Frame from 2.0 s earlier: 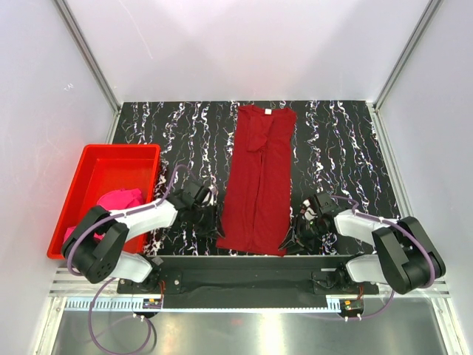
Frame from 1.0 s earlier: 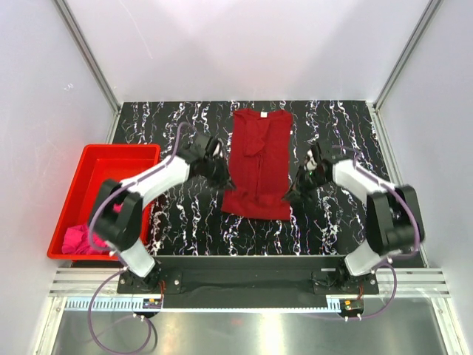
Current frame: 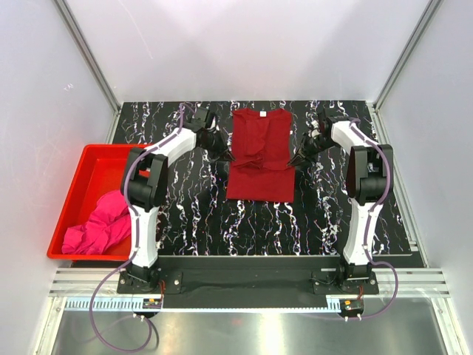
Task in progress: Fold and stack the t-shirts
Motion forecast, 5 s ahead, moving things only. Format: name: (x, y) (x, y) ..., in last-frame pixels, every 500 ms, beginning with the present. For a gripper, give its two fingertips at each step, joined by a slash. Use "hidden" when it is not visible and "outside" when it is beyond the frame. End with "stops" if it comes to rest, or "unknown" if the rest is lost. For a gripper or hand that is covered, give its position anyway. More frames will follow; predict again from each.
left gripper: (236, 159)/(234, 160) (235, 158)/(232, 160) (234, 153)/(229, 156) (224, 148)/(211, 152) (240, 158)/(226, 159) (241, 157)/(227, 158) (239, 147)/(226, 149) (234, 149)/(221, 151) (229, 165)/(217, 166) (228, 171)/(215, 172) (234, 176)/(221, 178)
right gripper: (287, 163)/(289, 166) (287, 161)/(290, 163) (288, 160)/(293, 163) (292, 157)/(304, 164) (285, 160)/(297, 168) (286, 154)/(298, 159) (289, 148)/(296, 153) (287, 146)/(295, 151) (276, 154)/(286, 155) (261, 144)/(273, 147) (263, 152)/(276, 155)

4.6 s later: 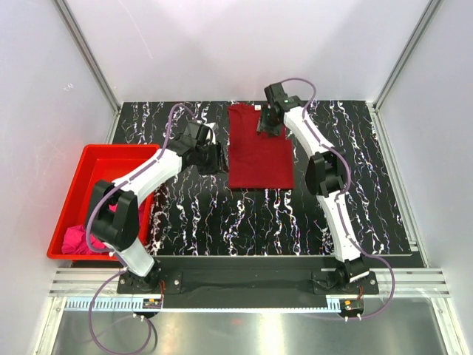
dark red t-shirt: (259, 148) (259, 149) (258, 158) (256, 183) (256, 183) (256, 183) (255, 182) stops
left gripper: (228, 172)/(214, 174) (236, 178)/(223, 180) (242, 192)/(229, 192) (232, 205)/(219, 205) (228, 177)/(215, 178) (232, 176)/(221, 177) (228, 175)/(223, 176) (226, 174)/(221, 175) (223, 176)/(216, 177) (223, 190)/(211, 192) (230, 216)/(218, 217)
right gripper: (258, 132)/(271, 136) (266, 159)/(278, 162) (274, 189)/(286, 192) (285, 201)/(298, 206) (290, 176)/(302, 183) (286, 175)/(295, 181) (286, 173)/(290, 176) (285, 172)/(289, 174) (287, 174)/(295, 179) (287, 193)/(299, 198) (265, 219)/(278, 218)

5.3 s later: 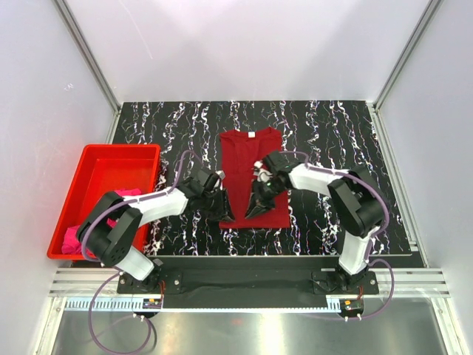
dark red t-shirt: (253, 180) (253, 180) (252, 181) (250, 182) (247, 186) (245, 188) stops
left gripper: (235, 220)/(223, 220) (235, 223)/(223, 224) (235, 223)/(222, 224) (230, 225)/(217, 227) (220, 228)/(206, 234) (213, 229)/(198, 237) (212, 224)/(200, 235) (211, 224)/(200, 234) (210, 226)/(201, 236) (212, 226)/(204, 233) (209, 231)/(205, 235)
right gripper: (245, 217)/(259, 214) (252, 227)/(265, 222) (271, 227)/(283, 226) (280, 228)/(292, 230) (275, 230)/(287, 237) (271, 231)/(283, 241) (268, 232)/(281, 243) (266, 232)/(278, 241) (267, 232)/(276, 240) (267, 231)/(274, 238) (273, 235)/(277, 238)

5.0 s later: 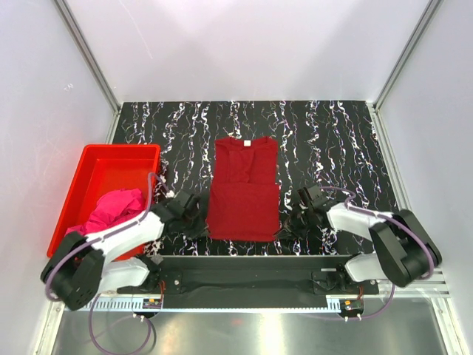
dark red t-shirt: (245, 191) (243, 210) (242, 207) (241, 197) (240, 187) (240, 185) (241, 181) (241, 176) stops
left gripper: (209, 231)/(205, 235) (213, 255)/(209, 258) (212, 236)/(209, 239) (211, 202)/(207, 205) (210, 170)/(206, 172) (214, 157)/(210, 159) (218, 149)/(211, 152) (221, 143)/(209, 147) (220, 150)/(208, 153) (221, 159)/(209, 162) (217, 173)/(205, 174)
right gripper: (273, 235)/(277, 238) (278, 251)/(281, 254) (276, 235)/(279, 237) (272, 206)/(275, 209) (268, 179)/(271, 181) (269, 168)/(272, 170) (273, 162)/(277, 166) (273, 155)/(280, 163) (266, 158)/(275, 162) (266, 158)/(274, 161) (247, 172)/(255, 176)

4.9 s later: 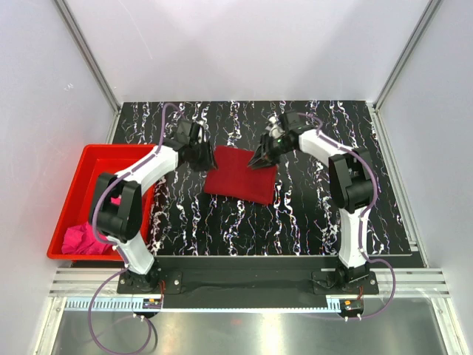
dark red t-shirt: (241, 175) (240, 176) (239, 176) (239, 177) (239, 177) (239, 177) (239, 177) (269, 182) (324, 206) (353, 223) (359, 225)
left gripper: (218, 168)/(206, 170) (215, 179)/(204, 181) (219, 177)/(206, 179) (219, 180)/(207, 181) (214, 168)/(202, 170) (210, 177)/(198, 179) (211, 176)/(199, 178) (213, 173)/(200, 175) (214, 180)/(201, 182) stops
right gripper: (248, 165)/(256, 169) (243, 185)/(252, 188) (239, 185)/(248, 187) (245, 188)/(256, 192) (266, 157)/(280, 164) (266, 158)/(277, 165) (267, 161)/(272, 164) (305, 177)/(308, 180) (354, 204)/(357, 207) (387, 225)/(390, 228) (393, 227)/(396, 230)

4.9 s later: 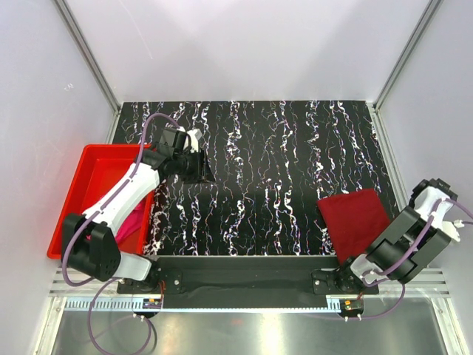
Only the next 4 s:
dark red t-shirt: (358, 225) (361, 226) (362, 226) (362, 226) (367, 223) (370, 219) stops
left gripper: (216, 180)/(202, 182) (218, 182)/(204, 183) (218, 182)/(204, 183) (217, 181)/(203, 182) (215, 181)/(200, 182) (214, 180)/(200, 182) (214, 180)/(200, 182) (212, 196)/(198, 201) (214, 220)/(197, 230)
right gripper: (394, 229)/(397, 232) (389, 214)/(394, 222) (353, 206)/(362, 224) (347, 210)/(357, 230) (352, 202)/(364, 221) (355, 197)/(367, 214) (356, 186)/(368, 197) (296, 172)/(312, 184) (275, 211)/(292, 225)

